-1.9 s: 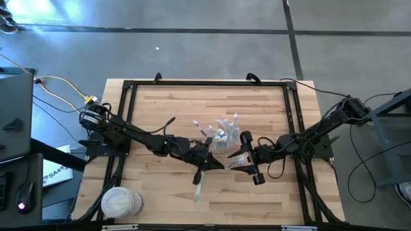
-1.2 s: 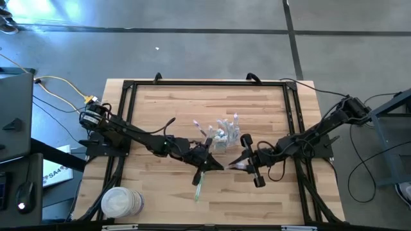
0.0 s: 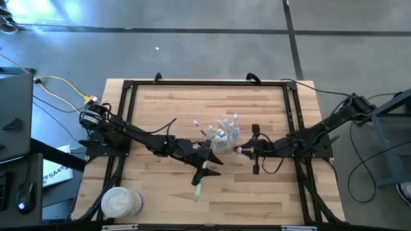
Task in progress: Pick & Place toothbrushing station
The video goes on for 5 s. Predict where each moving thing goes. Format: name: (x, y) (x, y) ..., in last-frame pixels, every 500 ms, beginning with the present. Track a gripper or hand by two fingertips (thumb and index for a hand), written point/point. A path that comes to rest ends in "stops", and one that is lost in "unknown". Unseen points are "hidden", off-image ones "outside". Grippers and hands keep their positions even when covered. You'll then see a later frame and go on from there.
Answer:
wrapped lavender toothbrush: (234, 151) (236, 132) (233, 131) (230, 130) (227, 130) stops
robot's left gripper: (223, 165)/(221, 175) (223, 166)/(220, 176) (223, 166)/(220, 176) (222, 166)/(220, 176) (222, 166)/(220, 176) (221, 166)/(219, 176) (213, 168)/(213, 177) (202, 166)/(205, 174) (204, 167)/(208, 176) (203, 168)/(206, 176) (197, 169)/(203, 176)
robot's right gripper: (232, 150)/(232, 150) (235, 129)/(235, 129) (233, 127)/(233, 127) (229, 131)/(229, 131) (229, 134)/(230, 132) (232, 138)/(233, 132) (237, 143)/(238, 137) (240, 153)/(239, 147) (240, 146)/(240, 139) (241, 137)/(243, 131) (243, 146)/(244, 140)

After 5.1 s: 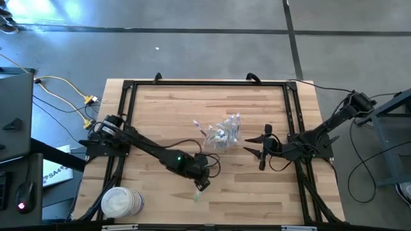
wrapped green toothbrush: (201, 182) (201, 182) (195, 176) (190, 176) hidden hidden hidden hidden hidden (206, 134) (205, 135)
robot's left gripper: (198, 170)/(203, 177) (199, 168)/(204, 175) (198, 171)/(200, 173) (197, 172)/(197, 173) (204, 160)/(204, 160) (211, 125)/(211, 125) (221, 136)/(221, 137) (214, 131)/(214, 132) (212, 131)/(212, 132) (213, 132)/(213, 133) (212, 136)/(212, 137)

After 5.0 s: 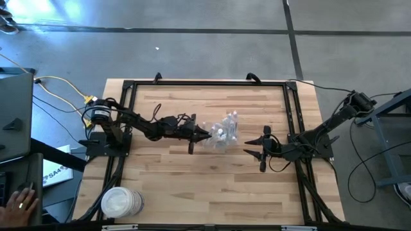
human hand: (1, 208)/(16, 192) (4, 207)/(17, 191) (8, 205)/(17, 190) (8, 205)/(17, 190) (8, 205)/(17, 190) (8, 206)/(17, 190) (8, 207)/(18, 192) (8, 210)/(21, 197) (8, 212)/(26, 204) outside outside

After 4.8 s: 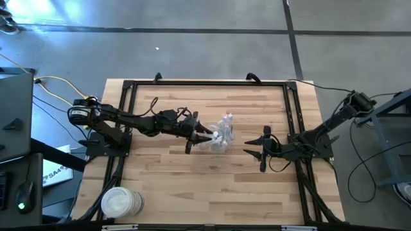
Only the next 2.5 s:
robot's left gripper: (213, 134)/(212, 139) (212, 129)/(210, 140) (196, 128)/(194, 138) (175, 132)/(175, 132) (168, 135)/(168, 135) (164, 140)/(164, 140)
robot's right gripper: (243, 149)/(244, 143) (243, 149)/(244, 143) (254, 141)/(255, 135) (260, 137)/(260, 137) (259, 142)/(259, 142) (259, 144)/(259, 144)

